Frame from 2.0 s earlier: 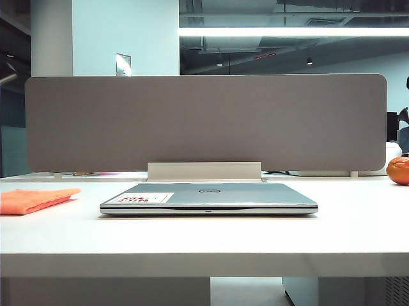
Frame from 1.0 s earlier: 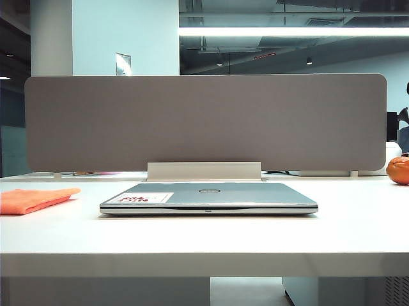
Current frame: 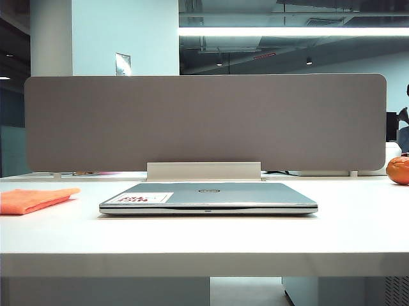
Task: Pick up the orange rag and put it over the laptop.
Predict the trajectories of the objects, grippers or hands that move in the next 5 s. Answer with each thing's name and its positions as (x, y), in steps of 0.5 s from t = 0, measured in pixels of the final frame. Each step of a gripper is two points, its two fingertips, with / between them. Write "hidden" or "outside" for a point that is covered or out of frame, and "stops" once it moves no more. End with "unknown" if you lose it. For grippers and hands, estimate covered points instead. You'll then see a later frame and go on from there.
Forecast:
orange rag: (27, 201) (26, 200) (33, 194) (83, 163) (139, 152) (193, 149) (247, 145) (215, 166) (202, 179) (199, 185) (199, 185)
robot's left gripper: outside outside outside (78, 110)/(79, 109) (155, 82)/(156, 82) (214, 84)/(214, 84) (231, 91)/(232, 90) (192, 131)/(193, 130) (166, 150)/(172, 148) (148, 154)/(183, 144) (132, 134)/(141, 133)

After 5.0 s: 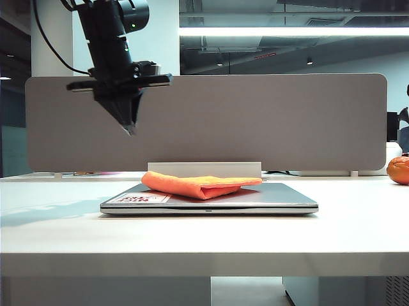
robot's left gripper: (131, 132)/(133, 132) (109, 91)/(110, 91) (62, 69)/(64, 69) (13, 33)/(14, 33) outside outside outside outside outside outside outside

